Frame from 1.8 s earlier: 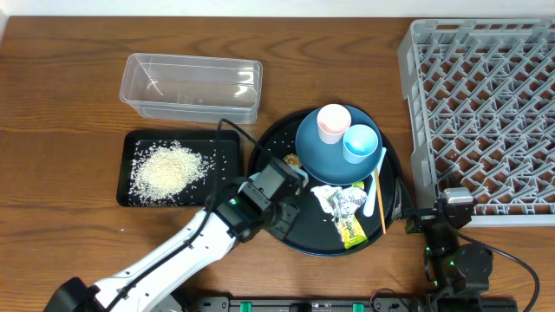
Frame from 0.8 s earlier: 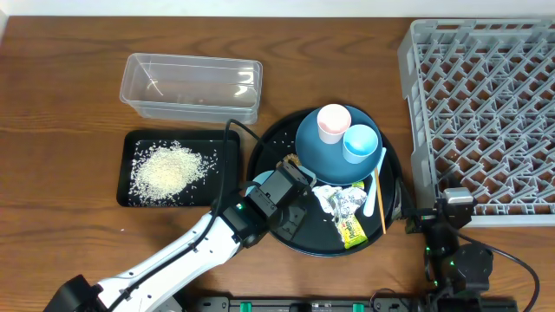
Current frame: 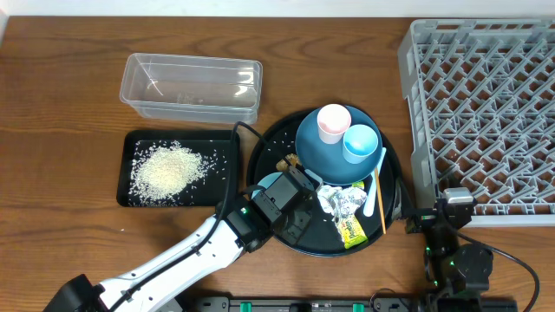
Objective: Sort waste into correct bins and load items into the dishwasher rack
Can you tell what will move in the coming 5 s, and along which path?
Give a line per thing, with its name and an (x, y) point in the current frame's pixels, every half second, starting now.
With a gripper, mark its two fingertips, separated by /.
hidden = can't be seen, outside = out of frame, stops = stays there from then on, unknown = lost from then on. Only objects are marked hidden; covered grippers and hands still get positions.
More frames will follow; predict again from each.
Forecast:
robot's left gripper: (298, 213)/(299, 213) (295, 215)/(296, 216) (288, 208)/(306, 219) (286, 186)/(306, 198) (281, 187)/(301, 197) (305, 218)/(322, 229) (321, 234)/(338, 246) (329, 228)/(349, 240) (329, 230)/(348, 240) (332, 228)/(352, 237) (333, 227)/(353, 236)

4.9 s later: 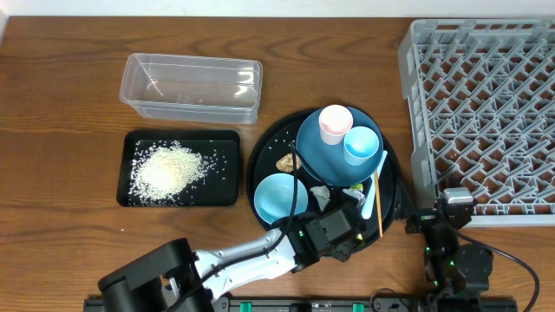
yellow and silver foil wrapper: (347, 217) (347, 217) (348, 216) (351, 214) (355, 214) stops
robot's left gripper: (333, 227)/(353, 236) (333, 226)/(352, 234) (333, 228)/(350, 235) (337, 229)/(346, 233) (338, 230)/(345, 233) (336, 227)/(351, 233) (337, 227)/(352, 233) (339, 226)/(354, 232) (338, 227)/(353, 233) (342, 229)/(348, 231) (345, 233)/(345, 233)

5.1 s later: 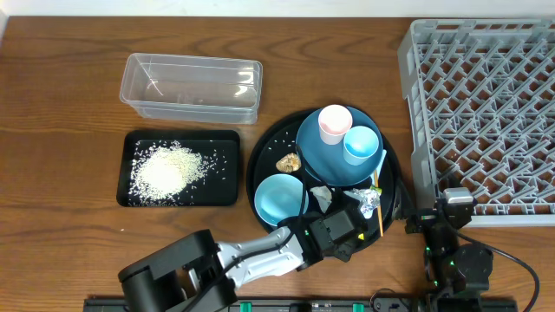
yellow and silver foil wrapper: (358, 215) (291, 161) (224, 106) (186, 67) (186, 49) (192, 66) (192, 71) (192, 76) (192, 87) (191, 94) (190, 99)
clear plastic bin: (192, 88) (192, 88) (192, 88) (192, 88) (192, 88) (192, 88) (192, 89) (192, 90) (189, 97) (189, 101) (189, 105)
robot's left gripper: (345, 233)/(346, 234) (337, 204)/(338, 204) (227, 128)/(228, 128) (190, 88)/(191, 87) (183, 75)/(184, 74) (185, 88)/(186, 88) (185, 93)/(185, 92) (185, 99)/(186, 99) (185, 109)/(186, 109) (180, 115)/(181, 115) (178, 121)/(179, 121)

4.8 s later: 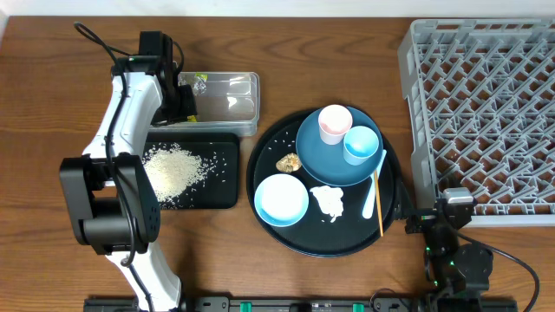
yellow and silver foil wrapper: (191, 97) (190, 102) (189, 107) (188, 110) (187, 110) (186, 110) (190, 113) (200, 120) stops
black rectangular tray with rice: (179, 171) (179, 175) (179, 179) stops
robot's left gripper: (179, 118)/(180, 118) (176, 123)/(177, 123) (176, 129)/(176, 128) (169, 130)/(182, 127) (159, 115)/(183, 109) (155, 91)/(156, 91) (173, 114)/(174, 114) (175, 114)/(176, 114) (181, 85)/(182, 85) (262, 156)/(265, 156) (309, 180)/(321, 184)

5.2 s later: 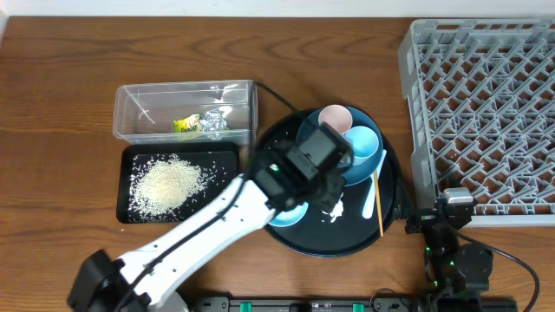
robot's left gripper: (324, 186)/(339, 193) (323, 199)/(341, 208) (333, 205)/(352, 215) (321, 195)/(361, 213) (327, 198)/(356, 209) (326, 203)/(349, 211) (322, 205)/(345, 213) (329, 210)/(334, 211) (331, 195)/(332, 195) (254, 129)/(256, 129) (179, 115)/(180, 114)

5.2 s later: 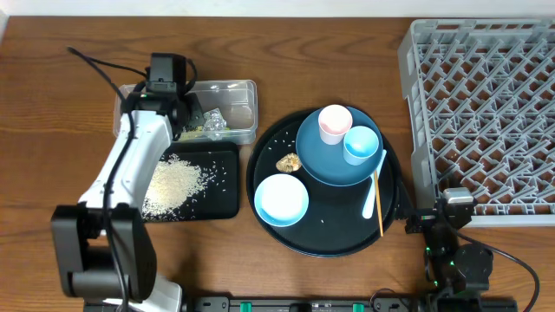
robot's left gripper: (180, 119)/(183, 118) (161, 118)/(194, 107) (183, 170)/(204, 163) (227, 195)/(228, 195) (248, 188)/(249, 188) (248, 186)/(249, 186) (250, 184)/(251, 184) (252, 187)/(253, 187) stops

